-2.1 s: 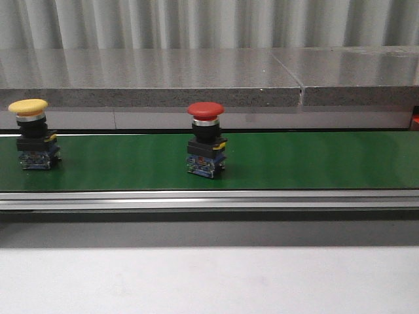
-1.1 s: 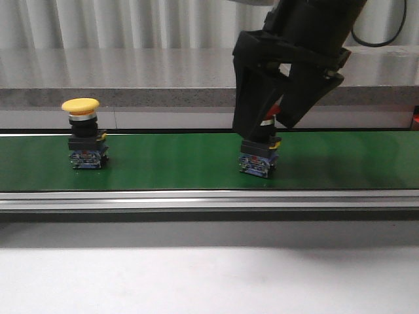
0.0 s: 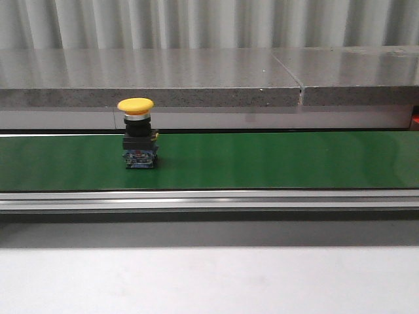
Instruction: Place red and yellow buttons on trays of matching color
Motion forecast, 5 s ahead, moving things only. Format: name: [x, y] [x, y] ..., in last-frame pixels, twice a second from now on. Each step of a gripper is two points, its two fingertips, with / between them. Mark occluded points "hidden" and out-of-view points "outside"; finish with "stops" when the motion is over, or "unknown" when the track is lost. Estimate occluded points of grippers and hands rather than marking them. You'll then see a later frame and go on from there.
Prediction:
yellow mushroom push button: [138, 133] [161, 133] [184, 133] [207, 133] [230, 132] [257, 132] [281, 132] [305, 132] [328, 131] [352, 131] [370, 131]
robot's right gripper: outside outside outside outside outside outside outside outside outside [362, 17]/[406, 24] [364, 110]/[406, 110]

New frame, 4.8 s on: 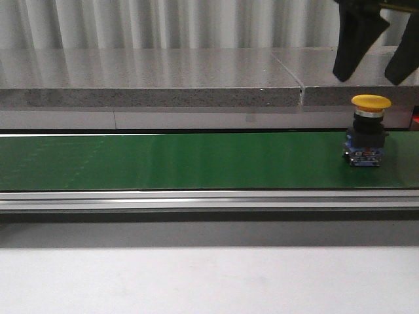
robot's right gripper: [357, 74]/[399, 77] [378, 127]/[405, 126] [409, 69]/outside outside outside outside outside outside outside outside outside

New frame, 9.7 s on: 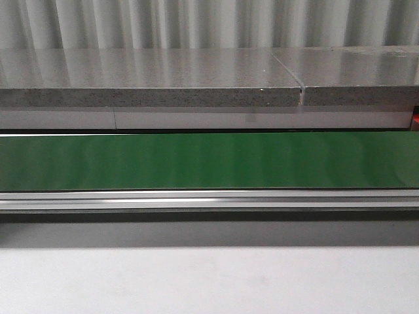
red mushroom push button: hidden hidden hidden hidden hidden hidden hidden hidden [4, 140] [15, 135] [36, 135]

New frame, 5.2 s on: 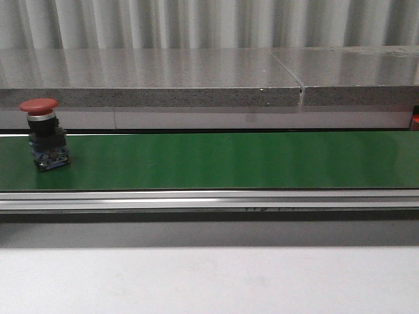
red mushroom push button: [46, 135] [67, 134] [91, 134] [113, 134] [135, 134] [157, 134] [178, 133] [198, 133] [221, 133] [242, 132] [263, 132]
yellow mushroom push button: hidden hidden hidden hidden hidden hidden hidden [1, 150] [6, 143] [22, 140] [41, 140]

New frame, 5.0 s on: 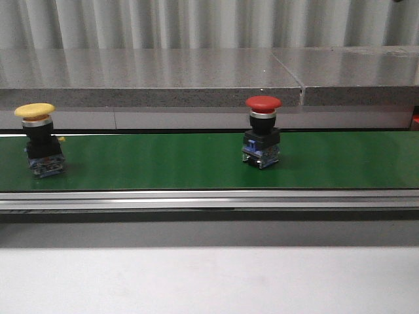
red mushroom push button: [263, 132] [287, 132] [307, 132] [362, 97] [418, 62] hidden hidden hidden hidden hidden hidden
yellow mushroom push button: [41, 140] [67, 140] [87, 139] [110, 139] [133, 139] [155, 139] [177, 139] [200, 139] [221, 139] [244, 138] [266, 138]
robot's right gripper: outside [342, 68]/[387, 64] [315, 118]/[353, 110] [313, 124]/[335, 119] [416, 52]/outside outside outside outside outside outside outside

